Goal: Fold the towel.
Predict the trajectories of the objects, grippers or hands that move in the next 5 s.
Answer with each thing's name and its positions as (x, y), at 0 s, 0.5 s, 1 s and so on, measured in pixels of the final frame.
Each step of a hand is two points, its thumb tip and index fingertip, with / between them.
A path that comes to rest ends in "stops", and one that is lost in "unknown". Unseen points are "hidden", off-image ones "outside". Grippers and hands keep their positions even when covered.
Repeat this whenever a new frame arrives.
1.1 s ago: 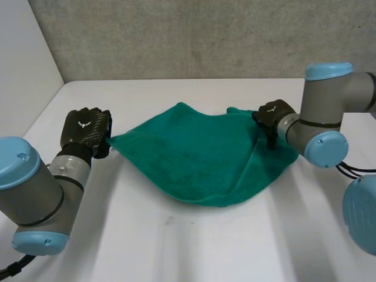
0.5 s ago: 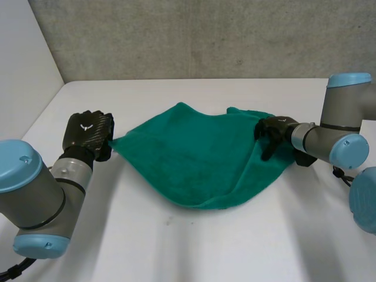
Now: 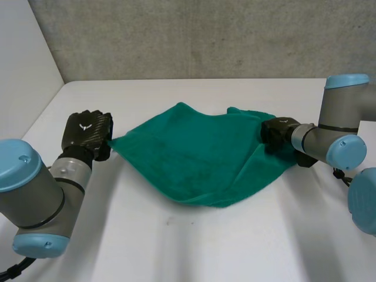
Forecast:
green towel: (206, 155) (213, 145) (209, 169) (203, 143) (198, 118) (204, 139) (210, 160) (213, 163) (214, 163) (223, 165) (236, 167)
left robot hand: (108, 146)/(110, 139) (68, 143)/(70, 135) (75, 181)/(81, 171) (85, 154)/(88, 145) (95, 127)/(95, 119) (102, 133)/(103, 124) (109, 138)/(111, 129) (118, 142)/(125, 108) (114, 159)/(121, 110) (113, 170)/(118, 119) (110, 171)/(115, 119)
right robot hand: (268, 151)/(264, 143) (337, 147)/(330, 135) (349, 185)/(339, 170) (325, 160)/(318, 147) (302, 135)/(297, 124) (307, 139)/(302, 128) (311, 143)/(306, 133) (311, 139)/(308, 103) (317, 182)/(307, 141) (345, 181)/(339, 163) (309, 130)/(293, 108)

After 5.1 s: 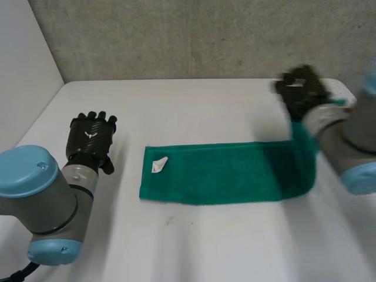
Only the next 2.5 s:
green towel: (239, 167) (204, 172) (209, 170) (197, 172) (186, 175) (186, 175)
left robot hand: (110, 170)/(114, 119) (111, 170)/(115, 118) (136, 158)/(144, 104) (137, 148)/(142, 91) (147, 156)/(151, 99) (156, 188)/(161, 136)
right robot hand: (298, 119)/(280, 94) (180, 174)/(152, 140) (251, 172)/(245, 143) (208, 205)/(191, 183) (197, 182)/(177, 137) (216, 173)/(202, 127)

